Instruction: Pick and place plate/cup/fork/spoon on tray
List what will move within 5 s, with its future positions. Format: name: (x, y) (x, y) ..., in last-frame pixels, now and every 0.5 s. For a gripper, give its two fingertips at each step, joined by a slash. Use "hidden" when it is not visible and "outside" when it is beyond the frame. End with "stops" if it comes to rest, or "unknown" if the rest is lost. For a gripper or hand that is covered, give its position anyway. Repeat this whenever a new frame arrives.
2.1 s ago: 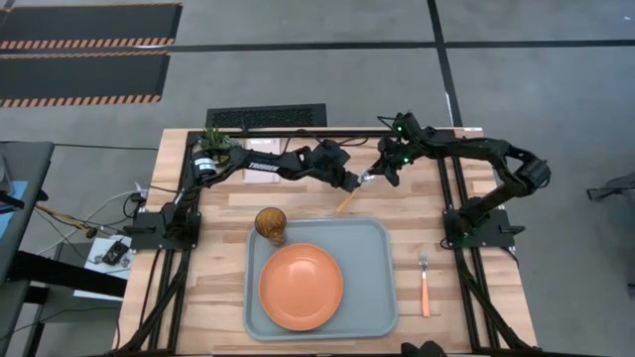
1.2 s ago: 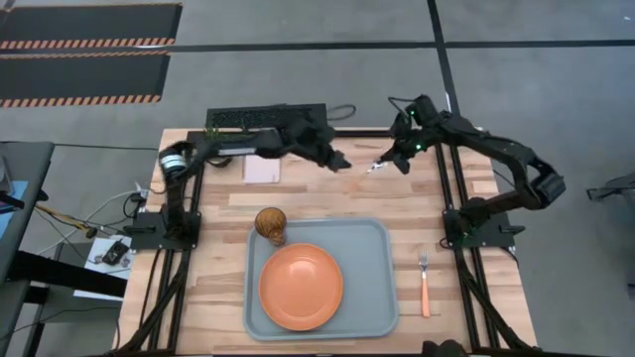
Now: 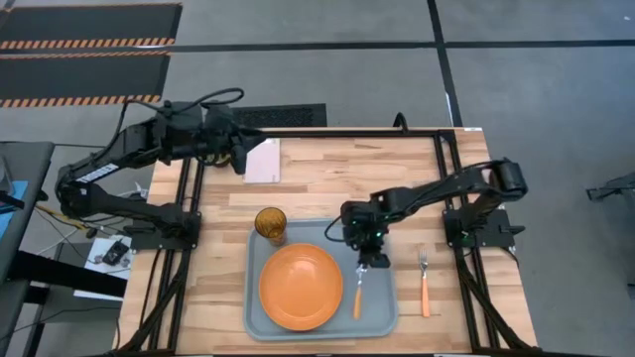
spoon with orange handle: (359, 292) (350, 294) (349, 288) (350, 283) (351, 279) (351, 276) (351, 276) (352, 275) (352, 274) (354, 273) (359, 272)
robot's right gripper: (360, 264)/(360, 263) (352, 265)/(352, 264) (352, 258)/(351, 257) (353, 255)/(352, 253) (353, 253)/(352, 248) (350, 252)/(346, 242) (343, 255)/(343, 254) (342, 271)/(342, 271) (351, 281)/(351, 280) (346, 284)/(346, 284) (344, 287)/(344, 287)

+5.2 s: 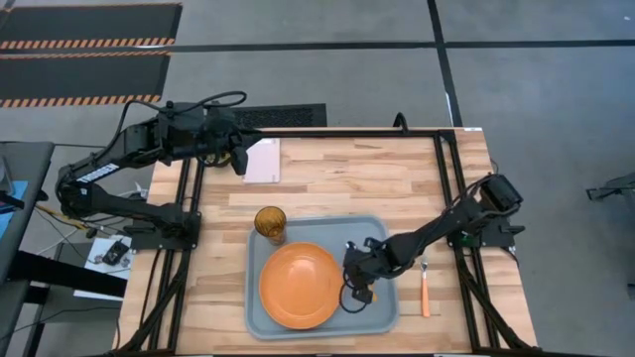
robot's right gripper: (355, 277)/(355, 277) (366, 279)/(366, 278) (364, 282)/(364, 282) (366, 284)/(366, 283) (365, 291)/(365, 290) (364, 291)/(364, 291) (352, 294)/(353, 294) (349, 291)/(350, 291) stops

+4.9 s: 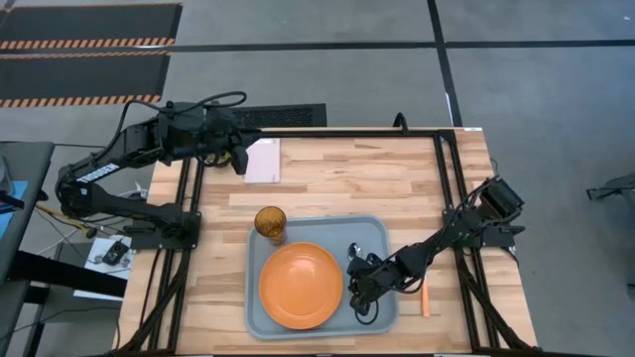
fork with peach handle: (425, 284) (425, 284) (425, 284) (425, 284) (425, 284) (425, 284) (426, 283) (402, 270) (376, 265) (373, 270) (373, 272)
robot's right gripper: (349, 290)/(349, 290) (349, 291)/(349, 291) (350, 295)/(350, 295) (381, 275)/(382, 274) (415, 280)/(429, 277) (417, 287)/(426, 285) (421, 284)/(423, 284) (400, 274)/(402, 274) (371, 264)/(373, 263) (370, 271)/(373, 270) (371, 273)/(374, 273)

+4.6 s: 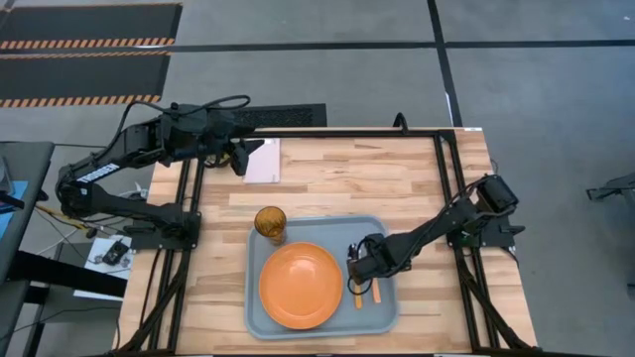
robot's left gripper: (254, 129)/(262, 139) (254, 129)/(262, 139) (254, 129)/(262, 139) (254, 129)/(262, 139) (253, 129)/(262, 139) (255, 123)/(263, 133) (231, 116)/(235, 128) (217, 152)/(217, 163) (234, 173)/(234, 183) (243, 185)/(242, 195) (245, 186)/(245, 195)
robot's right gripper: (370, 271)/(373, 270) (371, 273)/(374, 273) (370, 274)/(374, 273) (369, 275)/(373, 274) (368, 275)/(374, 274) (367, 262)/(374, 260) (387, 192)/(390, 185) (411, 185)/(413, 180) (405, 201)/(405, 195) (402, 205)/(402, 199) (401, 205)/(402, 198)

